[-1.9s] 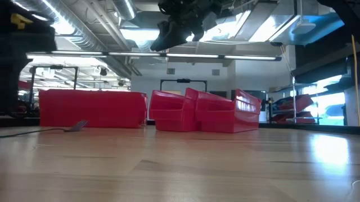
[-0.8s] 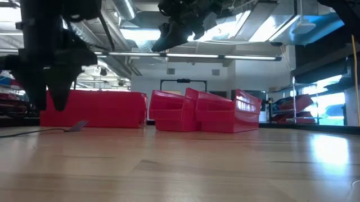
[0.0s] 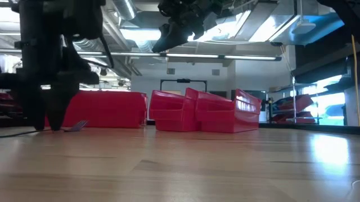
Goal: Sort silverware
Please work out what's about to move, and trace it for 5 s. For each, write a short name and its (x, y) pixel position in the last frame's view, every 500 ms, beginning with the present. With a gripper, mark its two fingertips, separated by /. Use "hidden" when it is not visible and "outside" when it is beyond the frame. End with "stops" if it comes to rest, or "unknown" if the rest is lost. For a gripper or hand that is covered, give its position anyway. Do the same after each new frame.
metal fork: (44, 130) (44, 130) (46, 129) (63, 112) (85, 79) (98, 66) (106, 79) hidden hidden hidden hidden
robot's left gripper: (43, 130)/(57, 130) (44, 134)/(52, 135) (49, 134)/(50, 134) (66, 122)/(66, 122) (99, 70)/(99, 70) (107, 60)/(107, 60) (109, 81)/(109, 81) (110, 95)/(110, 95) (105, 100)/(105, 100) (104, 109)/(103, 109) (114, 88)/(114, 90)
robot's right gripper: (157, 50)/(154, 50) (157, 49)/(153, 50) (156, 49)/(153, 50) (159, 48)/(155, 48) (159, 44)/(156, 45) (159, 44)/(156, 45) (160, 45)/(157, 46) (161, 48)/(159, 49) (165, 52)/(162, 52) (172, 58)/(169, 58) (199, 72)/(197, 73)

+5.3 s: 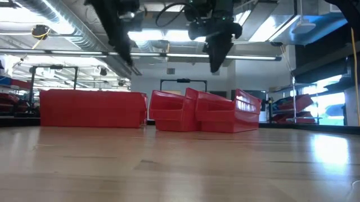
metal spoon: hidden hidden hidden hidden hidden hidden hidden hidden hidden (349, 118) (316, 90)
robot's left gripper: (129, 66)/(130, 68) (168, 24)/(163, 19) (155, 45)/(145, 41) (169, 37)/(163, 29) (171, 24)/(165, 12) (169, 29)/(164, 19) (167, 33)/(161, 23) (165, 40)/(160, 31) (166, 42)/(163, 35) stops
robot's right gripper: (213, 70)/(211, 72) (247, 77)/(247, 78) (320, 104)/(320, 106) outside/(359, 99) outside/(348, 117) outside outside outside outside outside (330, 104)/(330, 104)

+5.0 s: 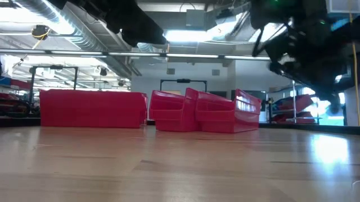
metal spoon: (316, 90) (265, 59) (237, 48) (227, 48) (230, 49) (230, 51) (229, 57) (230, 59) (230, 62) (229, 64) (228, 66)
robot's left gripper: (166, 43)/(164, 36) (174, 36)/(173, 28) (185, 5)/outside (204, 19)/(208, 5) (211, 12)/outside (211, 17)/(215, 7) (210, 23)/(213, 16) (211, 39)/(213, 33) (210, 40)/(212, 37) (209, 44)/(211, 41) (209, 44)/(211, 41)
robot's right gripper: (330, 104)/(330, 104) (257, 64)/(257, 64) (238, 58)/(238, 58) (225, 56)/(225, 56) (228, 58)/(228, 58) (229, 59)/(229, 59) (229, 68)/(229, 68) (232, 71)/(232, 71) (235, 74)/(235, 74) (234, 74)/(234, 74) (232, 79)/(232, 79)

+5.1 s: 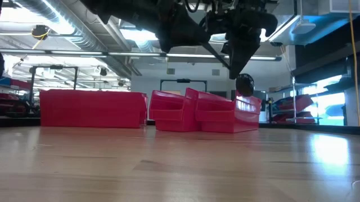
metal spoon: (227, 67) (227, 67) (227, 67) (228, 68) (229, 68) (229, 69) (229, 69) (228, 61) (218, 53) (204, 65) (193, 78)
robot's left gripper: (208, 44)/(210, 41) (207, 48)/(208, 45) (208, 46)/(208, 45) (208, 45)/(208, 45) (208, 46)/(208, 46) (208, 46)/(208, 46) (208, 46)/(208, 46) (209, 31)/(209, 31) (201, 36)/(201, 36) (192, 46)/(192, 46) (184, 59)/(184, 59)
robot's right gripper: (232, 79)/(232, 79) (232, 79)/(232, 79) (231, 79)/(231, 79) (233, 79)/(232, 79) (226, 64)/(224, 65) (225, 54)/(222, 55) (240, 47)/(236, 49) (272, 39)/(268, 42) (305, 48)/(304, 51) (326, 57)/(323, 61) (331, 67)/(328, 70)

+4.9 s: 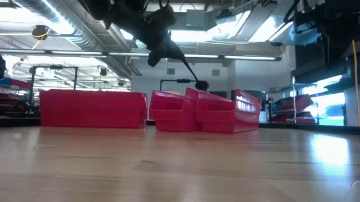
metal spoon: (193, 75) (190, 91) hidden hidden hidden hidden hidden hidden hidden hidden hidden
robot's left gripper: (184, 58)/(184, 58) (184, 76)/(184, 76) (185, 92)/(185, 92) (185, 91)/(185, 95) (174, 104)/(173, 110) (186, 91)/(183, 97) (186, 66)/(184, 73) (185, 68)/(186, 72) (189, 68)/(190, 70) (194, 65)/(194, 67) (194, 66)/(194, 67)
robot's right gripper: (333, 65)/(329, 68) (327, 70)/(323, 74) (326, 70)/(322, 73) (325, 70)/(321, 73) (318, 69)/(314, 72) (316, 69)/(313, 72) (267, 56)/(269, 60) (238, 74)/(241, 77) (230, 87)/(230, 87) (226, 93)/(226, 93) (236, 97)/(236, 97)

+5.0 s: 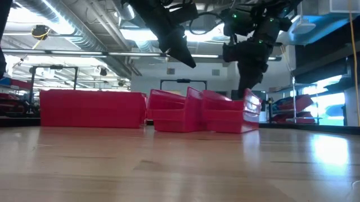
red plastic bin: (184, 111) (184, 111) (184, 111) (184, 111) (184, 111) (184, 111) (186, 111) (209, 111) stops
red plastic bin: (232, 112) (254, 113) (267, 113) (271, 113) stops
robot's left gripper: (194, 66)/(194, 67) (194, 66)/(194, 67) (194, 66)/(194, 67) (193, 67)/(194, 67) (175, 73)/(175, 75) (164, 86)/(164, 87) (167, 98)/(168, 99) (186, 88)/(186, 90) (181, 83)/(182, 84) (182, 62)/(182, 62) (169, 52)/(169, 51)
robot's right gripper: (236, 97)/(236, 97) (262, 103)/(262, 103) (288, 104)/(288, 104) (304, 103)/(304, 103) (280, 75)/(280, 75) (254, 64)/(254, 64) (251, 44)/(251, 44) (255, 10)/(255, 10) (232, 16)/(232, 18) (216, 53)/(222, 57) (205, 83)/(212, 84)

